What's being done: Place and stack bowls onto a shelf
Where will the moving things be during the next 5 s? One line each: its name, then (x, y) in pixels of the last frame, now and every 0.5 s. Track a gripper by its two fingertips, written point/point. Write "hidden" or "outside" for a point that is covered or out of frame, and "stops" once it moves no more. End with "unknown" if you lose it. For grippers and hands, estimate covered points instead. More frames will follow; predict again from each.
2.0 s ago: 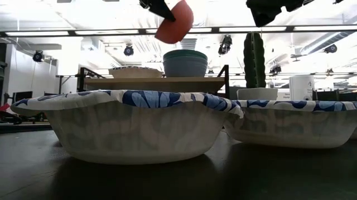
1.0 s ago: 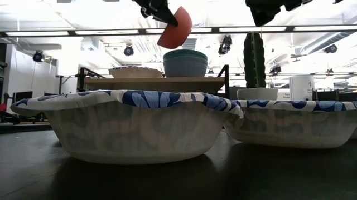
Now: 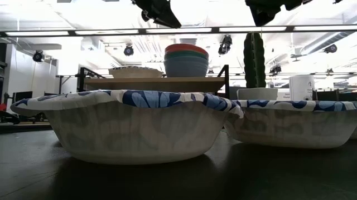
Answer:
blue-patterned paper bowl: (132, 125) (132, 125) (132, 125) (132, 125) (132, 125) (132, 125) (132, 125) (134, 125) (137, 125) (139, 125) (128, 91)
left gripper: (181, 27)/(177, 28) (156, 26)/(157, 22) (135, 18)/(137, 13) (124, 21)/(128, 16) (123, 27)/(126, 23) (121, 28)/(125, 23) (117, 31)/(121, 24) (118, 47)/(123, 39) (123, 72)/(130, 64) (128, 96)/(137, 89) (129, 73)/(138, 68)
right gripper: (247, 5)/(246, 2) (246, 3)/(245, 1) (213, 5)/(212, 2) (180, 24)/(180, 21) (161, 49)/(160, 46) (171, 43)/(169, 40) (203, 31)/(201, 28) (223, 28)/(221, 24) (227, 27)/(226, 24) (232, 27)/(231, 24) (235, 28)/(233, 25)

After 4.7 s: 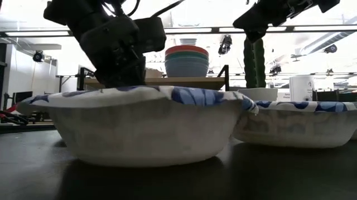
pink plastic bowl: hidden (93, 115) (93, 115) (93, 115) (93, 115) (93, 115) (93, 115) (93, 115) (93, 115) (93, 115) (100, 90)
blue-patterned paper bowl: (141, 124) (120, 69) (130, 45) (134, 50) (134, 62) (134, 71) stops
left gripper: (129, 106)/(140, 99) (128, 51)/(136, 47) (121, 28)/(124, 26) (119, 34)/(122, 31) (118, 44)/(122, 40) (118, 48)/(123, 42) (122, 29)/(126, 18) (114, 42)/(117, 31) (98, 76)/(102, 68) (81, 109)/(86, 104) (93, 77)/(96, 73)
right gripper: (234, 27)/(233, 24) (235, 29)/(233, 25) (234, 28)/(233, 24) (234, 27)/(233, 24) (234, 28)/(233, 24) (236, 31)/(234, 27) (247, 47)/(243, 43) (250, 57)/(245, 49) (246, 61)/(242, 49) (243, 66)/(239, 49) (257, 57)/(244, 42)

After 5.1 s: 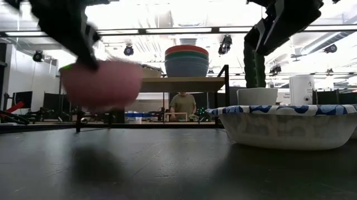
pink plastic bowl: (102, 85) (152, 11) (167, 21) (179, 32) (185, 43) (186, 45) (186, 45) (186, 46) (186, 48) (186, 51) (186, 51)
left gripper: (95, 71)/(98, 66) (147, 0)/(151, 0) (167, 12)/(169, 10) (177, 20)/(178, 17) (171, 21)/(175, 18) outside outside outside outside outside (166, 4)/(168, 1)
right gripper: (259, 56)/(245, 41) (265, 36)/(260, 30) outside outside outside outside (197, 13)/(196, 11) (190, 30)/(188, 28) (192, 32)/(190, 30) (196, 20)/(194, 17) (217, 7)/(215, 3)

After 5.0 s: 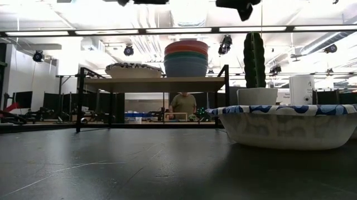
blue-patterned paper bowl: (287, 126) (287, 126) (287, 126) (287, 126) (287, 126) (287, 126) (287, 126) (287, 126) (272, 106) (246, 71) (218, 45)
left gripper: (166, 4)/(168, 1) (170, 43)/(171, 42) (172, 48)/(173, 47) (172, 31)/(174, 30) (173, 15)/(174, 13) (177, 10)/(178, 8) (193, 56)/(197, 49) (208, 102)/(215, 91) (211, 100)/(217, 89) (204, 67)/(209, 58) (192, 40)/(196, 34)
right gripper: (217, 7)/(215, 3) (226, 17)/(225, 13) (224, 19)/(223, 16) (219, 23)/(218, 20) (214, 26)/(212, 23) (213, 28)/(211, 25) (231, 23)/(229, 20) (248, 19)/(247, 15) (255, 17)/(254, 13) stops

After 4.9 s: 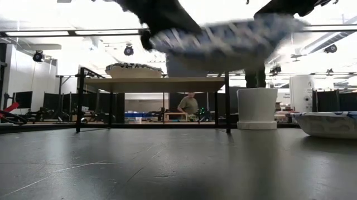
blue-patterned paper bowl: (226, 44) (187, 49) (148, 55) (127, 60) (131, 65) (133, 68) stops
blue-patterned paper bowl: (336, 124) (336, 124) (336, 124) (336, 124) (336, 124) (336, 124) (336, 124) (336, 124) (336, 124) (329, 118) (290, 87)
left gripper: (198, 40)/(202, 33) (166, 40)/(170, 35) (135, 39)/(139, 36) (114, 44)/(119, 42) (111, 57)/(115, 54) (107, 54)/(111, 51) (102, 27)/(106, 24) (99, 5)/(102, 3) outside outside outside
right gripper: (255, 19)/(254, 16) (254, 16)/(252, 12) (252, 12)/(251, 8) (251, 10)/(250, 6) (251, 10)/(250, 6) (251, 10)/(250, 6) outside outside (345, 92)/(342, 89) (334, 110)/(331, 107) (301, 61)/(297, 55)

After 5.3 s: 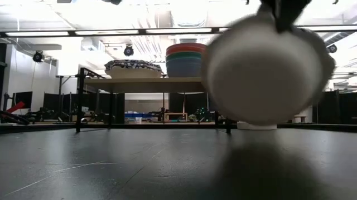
blue-patterned paper bowl: (267, 69) (252, 59) (234, 51) (194, 29) (161, 26) (142, 43) (131, 55) (132, 59) (132, 63) stops
left gripper: (117, 5)/(121, 1) (185, 15)/(188, 9) (208, 10)/(211, 5) outside outside outside (140, 38)/(139, 36) (143, 40)/(143, 37) (145, 42)/(147, 38) (135, 45)/(137, 42) (117, 51)/(118, 47)
right gripper: (281, 32)/(277, 23) (274, 21)/(271, 15) outside outside outside outside outside outside outside outside outside

